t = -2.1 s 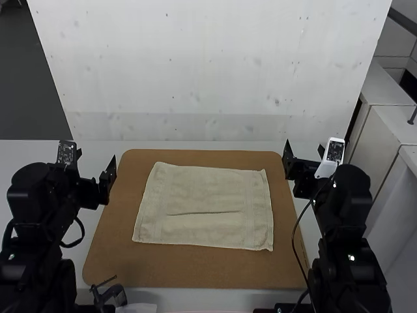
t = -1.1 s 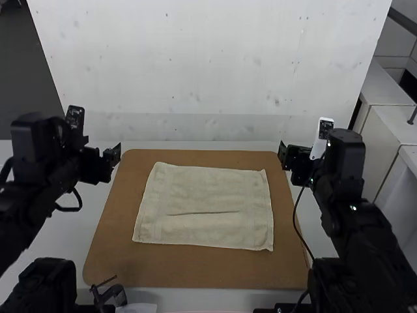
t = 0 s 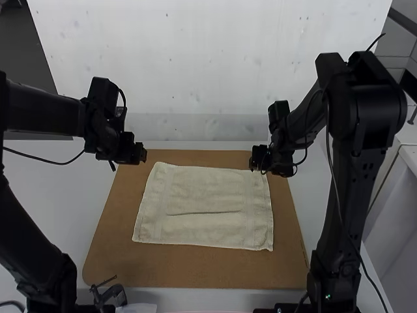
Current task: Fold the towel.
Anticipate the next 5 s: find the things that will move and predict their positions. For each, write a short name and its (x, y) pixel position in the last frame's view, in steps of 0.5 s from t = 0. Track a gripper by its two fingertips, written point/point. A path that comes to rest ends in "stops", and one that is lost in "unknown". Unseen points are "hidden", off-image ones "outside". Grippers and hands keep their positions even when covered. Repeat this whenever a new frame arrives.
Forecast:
beige towel: (205, 207) (206, 207) (206, 207) (206, 207) (206, 205) (208, 197) (210, 183) (210, 180) (210, 191) (210, 201) (212, 205)
left gripper: (145, 162)/(115, 171) (147, 162)/(117, 170) (158, 171)/(134, 169) (160, 170)/(145, 169) (160, 168)/(154, 167) (159, 157)/(155, 155) (157, 143)/(154, 142) (153, 147)/(149, 146) (148, 169)/(145, 168) (145, 190)/(142, 189) (148, 201)/(145, 200)
right gripper: (252, 171)/(270, 174) (255, 172)/(258, 171) (254, 172)/(257, 171) (254, 172)/(257, 171) (255, 171)/(258, 170) (257, 163)/(261, 162) (261, 146)/(264, 146) (265, 146)/(269, 146) (267, 169)/(271, 168) (268, 188)/(272, 187) (267, 191)/(271, 190)

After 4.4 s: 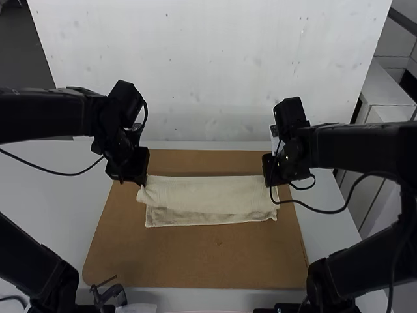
beige towel: (209, 200) (212, 205) (211, 205) (212, 207) (212, 208) (211, 208) (224, 205) (256, 199) (263, 197) (248, 195) (241, 195)
left gripper: (145, 187)/(141, 186) (148, 203)/(145, 202) (150, 195)/(147, 194) (149, 172)/(134, 173) (148, 150)/(121, 153) (145, 148)/(116, 152) (141, 150)/(111, 154) (136, 151)/(106, 156) (135, 154)/(103, 160) (133, 156)/(101, 162) (132, 154)/(100, 162)
right gripper: (268, 187)/(272, 186) (268, 190)/(272, 189) (265, 194)/(269, 193) (263, 190)/(277, 193) (262, 187)/(285, 193) (263, 198)/(276, 199) (277, 200)/(281, 197) (307, 188)/(311, 185) (295, 180)/(298, 178) (248, 174)/(252, 173) (223, 181)/(227, 178)

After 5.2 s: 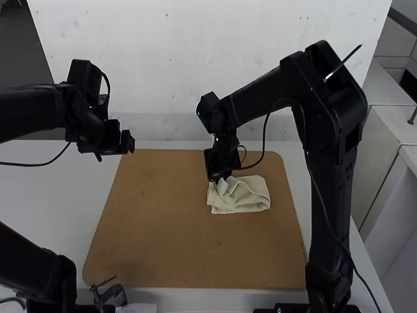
left gripper: (132, 153)/(100, 162) (131, 157)/(99, 165) (130, 157)/(98, 166) (130, 159)/(99, 168) (131, 159)/(99, 170) (132, 157)/(99, 173) (131, 152)/(96, 166) (127, 146)/(91, 153) (121, 140)/(84, 143) (106, 138)/(67, 141) (91, 137)/(51, 140)
right gripper: (216, 184)/(220, 181) (221, 160)/(226, 158) (219, 173)/(224, 173) (210, 196)/(214, 195) (221, 182)/(232, 184) (247, 153)/(270, 159) (269, 136)/(298, 144) (286, 127)/(320, 135) (300, 121)/(336, 130) (298, 129)/(334, 137) (296, 136)/(332, 143)

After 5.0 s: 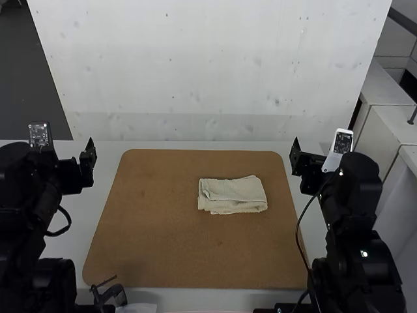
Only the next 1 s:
left gripper: (91, 137)/(51, 140) (106, 151)/(69, 151) (108, 153)/(71, 152)
right gripper: (296, 136)/(332, 143) (291, 148)/(326, 153) (291, 149)/(325, 153)

